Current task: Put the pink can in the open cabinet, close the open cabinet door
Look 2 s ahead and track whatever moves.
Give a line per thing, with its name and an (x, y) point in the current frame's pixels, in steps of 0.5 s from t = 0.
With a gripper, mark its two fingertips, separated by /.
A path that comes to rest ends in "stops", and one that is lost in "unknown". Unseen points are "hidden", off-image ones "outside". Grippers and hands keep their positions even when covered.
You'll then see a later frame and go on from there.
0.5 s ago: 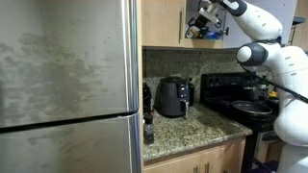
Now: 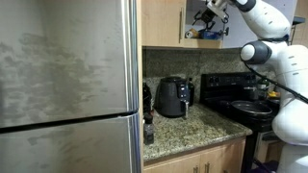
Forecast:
gripper: (202, 33)/(193, 26) (214, 35)/(203, 31) (210, 39)/(199, 35) (203, 42)/(193, 38) (207, 38)/(197, 34)

